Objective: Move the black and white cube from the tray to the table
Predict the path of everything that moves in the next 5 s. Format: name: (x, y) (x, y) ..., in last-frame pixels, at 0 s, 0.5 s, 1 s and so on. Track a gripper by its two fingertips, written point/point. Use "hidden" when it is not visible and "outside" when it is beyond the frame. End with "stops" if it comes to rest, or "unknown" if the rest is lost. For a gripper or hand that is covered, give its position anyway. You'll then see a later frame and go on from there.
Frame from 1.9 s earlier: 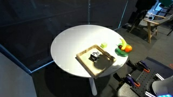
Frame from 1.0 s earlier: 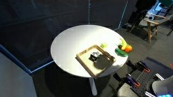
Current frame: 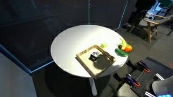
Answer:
gripper: (136, 26)/(129, 30) (131, 25)/(124, 29) (123, 27)/(116, 30) (115, 29)/(109, 33) (108, 33)/(102, 37) (107, 35)/(101, 39) (107, 35)/(101, 39) (105, 40)/(100, 44) (102, 44)/(97, 49) (97, 47)/(93, 52) (97, 48)/(92, 53)

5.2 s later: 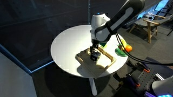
black and white cube: (95, 56) (95, 56) (95, 56) (96, 56) (96, 56) (96, 55) (98, 52) (100, 49) (103, 45) (105, 42) (107, 39)
gripper: (97, 48)/(92, 53) (97, 49)/(92, 54) (98, 50)/(93, 55) (98, 50)/(94, 55) (97, 52)/(94, 55) (97, 52)/(96, 54) (99, 49)/(98, 50) (101, 46)/(100, 46) (104, 42)/(103, 42) (106, 39)/(105, 39) (109, 36)/(108, 36)

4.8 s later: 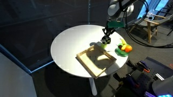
black and white cube: (106, 40) (109, 38) (110, 37) (111, 37) (112, 37) (111, 38) (111, 40) (110, 41) stops
gripper: (108, 37)/(106, 37) (110, 35)/(109, 35) (113, 35)/(112, 35) (114, 34)/(113, 34) (113, 35)/(112, 35) (113, 36)/(112, 36) (112, 38)/(111, 38) (113, 38)/(108, 38) (111, 38)/(104, 38) (109, 37)/(102, 37) (107, 37)/(101, 39)

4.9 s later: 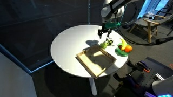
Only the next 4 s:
gripper: (108, 37)/(101, 38) (107, 37)/(100, 40) (107, 37)/(101, 40) (109, 36)/(102, 38) (110, 33)/(103, 36) (109, 29)/(102, 32) (109, 28)/(102, 31) (111, 28)/(104, 31) (111, 28)/(104, 31)

